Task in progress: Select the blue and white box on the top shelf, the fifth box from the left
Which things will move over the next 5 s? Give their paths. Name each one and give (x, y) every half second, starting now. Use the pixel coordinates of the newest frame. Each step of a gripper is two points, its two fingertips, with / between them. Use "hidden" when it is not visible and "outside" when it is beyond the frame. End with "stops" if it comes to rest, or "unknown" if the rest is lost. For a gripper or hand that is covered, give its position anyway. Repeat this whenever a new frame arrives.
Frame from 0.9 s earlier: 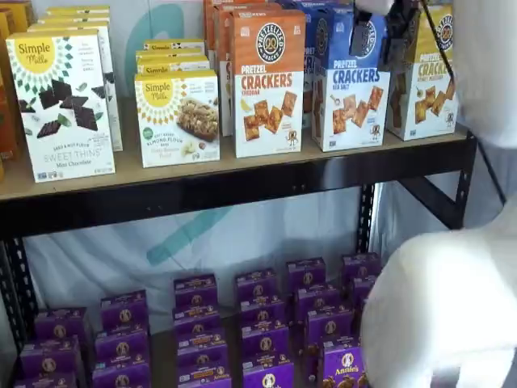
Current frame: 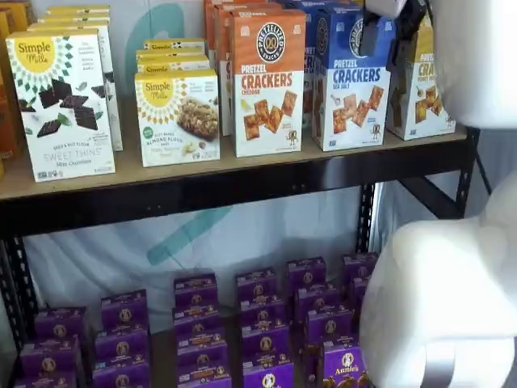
robot gripper: (366, 54)/(393, 69) (350, 27)/(376, 44) (336, 0)/(358, 19) (339, 0)/(357, 18) (342, 7)/(358, 25) (346, 19)/(361, 37) (347, 25)/(362, 43) (347, 29)/(362, 48) (347, 32)/(360, 49) (347, 38)/(357, 51) (347, 39)/(357, 51)

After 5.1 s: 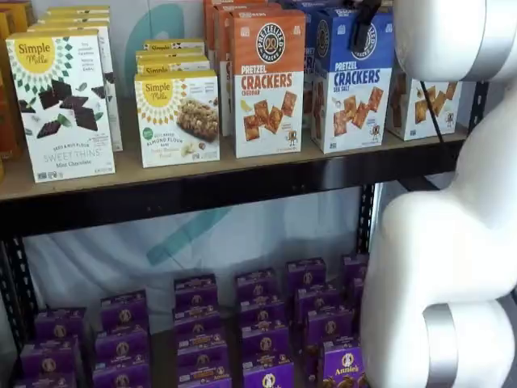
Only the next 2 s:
blue and white pretzel cracker box: (352, 80) (355, 77) (368, 78) (380, 95) (392, 113)
robot gripper: (347, 40)/(357, 51) (351, 36)/(361, 47) (366, 33)/(376, 44) (380, 48)/(391, 61) (394, 63)/(405, 77)

